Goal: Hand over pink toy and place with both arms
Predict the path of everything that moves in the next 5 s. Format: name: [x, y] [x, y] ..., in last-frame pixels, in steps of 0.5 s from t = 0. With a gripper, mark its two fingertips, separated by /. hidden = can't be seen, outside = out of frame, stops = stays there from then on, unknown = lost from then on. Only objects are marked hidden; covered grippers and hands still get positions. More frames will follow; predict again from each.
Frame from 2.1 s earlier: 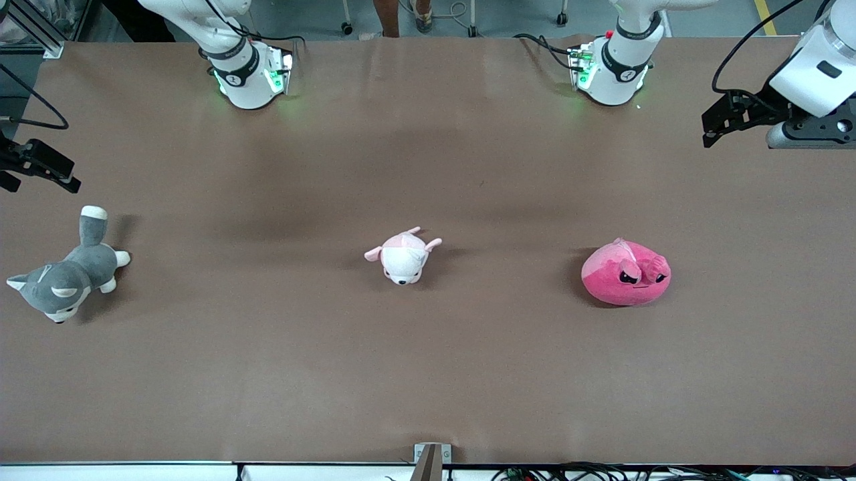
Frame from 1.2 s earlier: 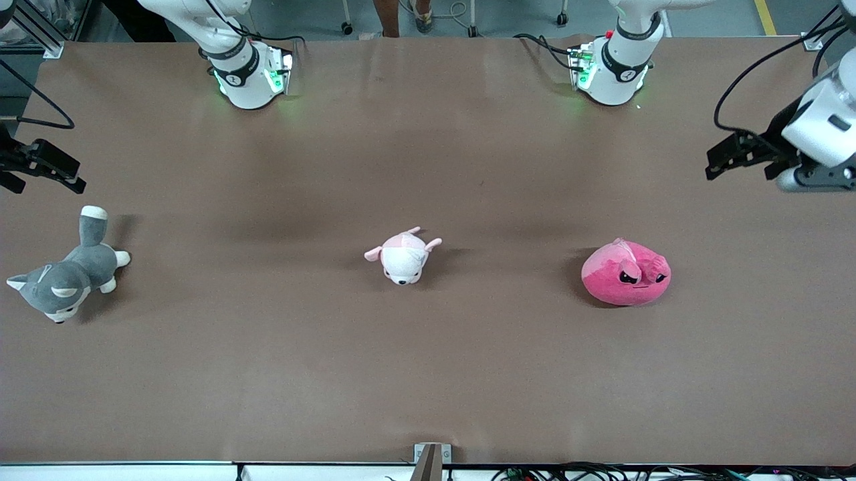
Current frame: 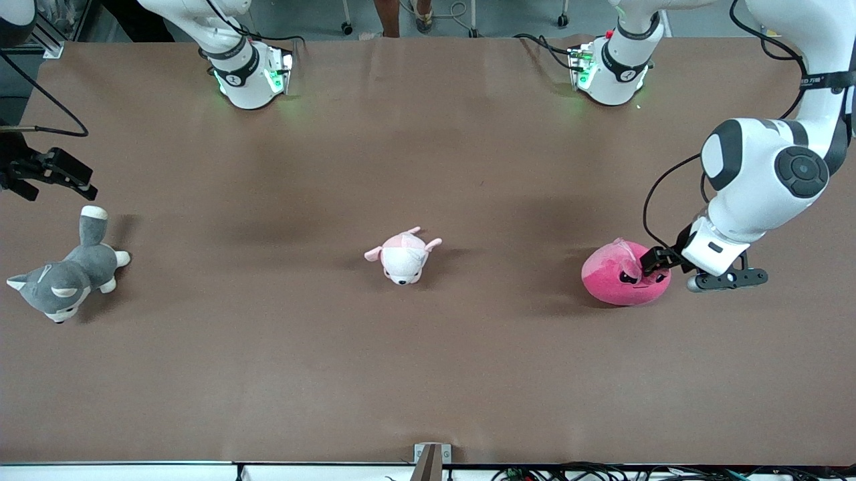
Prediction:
round bright pink plush toy: [626, 273] [624, 278] [623, 284] [574, 270] [494, 243] [421, 222] [380, 216] [357, 215] [348, 214] stops
robot's left gripper: [647, 273]/[684, 270] [648, 276]/[670, 274] [650, 277]/[654, 277] [609, 262]/[613, 262] [506, 223]/[510, 223] [419, 193]/[423, 192] [378, 187]/[382, 186] [359, 193]/[363, 192] [348, 191]/[351, 190] stops
robot's right gripper: [38, 196]/[93, 196] [34, 195]/[90, 194] [27, 180]/[84, 179] [16, 178]/[74, 178] [20, 181]/[78, 181] [24, 183]/[81, 183] [71, 198]/[124, 194] [177, 201]/[211, 186] [271, 206]/[300, 188] [290, 210]/[319, 191] [294, 212]/[323, 193]

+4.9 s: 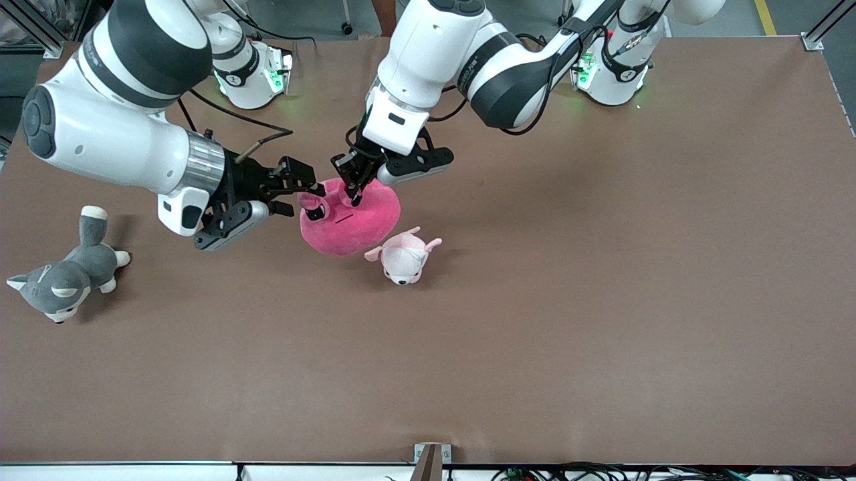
round bright pink plush toy: [349, 218] [350, 218] [356, 217] [325, 227] [269, 242] [192, 260] [198, 268] [214, 273] [222, 272] [227, 270] [230, 269]
robot's left gripper: [348, 194]/[352, 193] [348, 194]/[352, 193] [349, 195]/[352, 194] [347, 195]/[354, 193] [338, 198]/[365, 190] [413, 237]/[452, 217] [532, 257]/[577, 240] [598, 273]/[650, 260] [642, 264]/[700, 258] [676, 226]/[740, 223] [717, 183]/[777, 186]
robot's right gripper: [294, 210]/[324, 191] [296, 213]/[323, 196] [310, 207]/[315, 205] [308, 207]/[311, 206] [277, 212]/[281, 211] [176, 244]/[179, 243] [167, 259]/[170, 258] [185, 265]/[187, 264] [190, 263]/[192, 262] [193, 262]/[195, 261] [197, 262]/[199, 261]

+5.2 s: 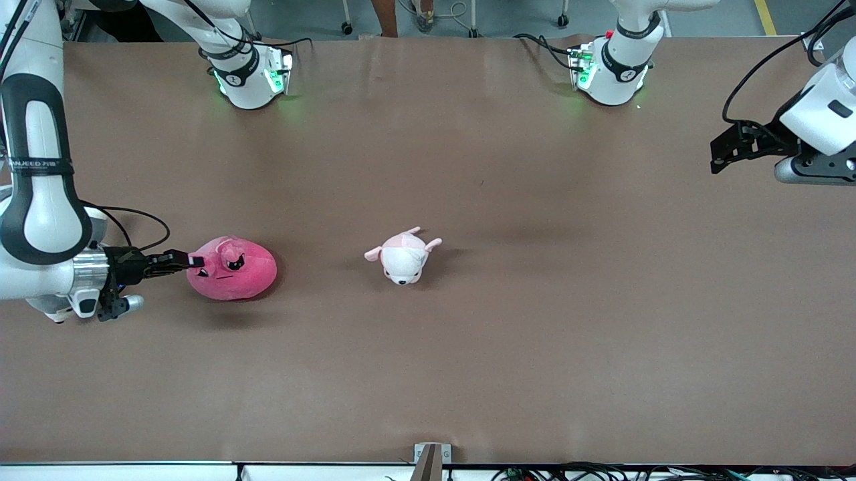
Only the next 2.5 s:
robot's left gripper: [715, 170]/[774, 173] [706, 157]/[764, 161] [694, 155]/[753, 160] stops
robot's right gripper: [199, 263]/[202, 262] [164, 281]/[180, 273] [98, 267]/[129, 259] [40, 236]/[93, 234] [1, 234]/[61, 234] [4, 200]/[64, 200]

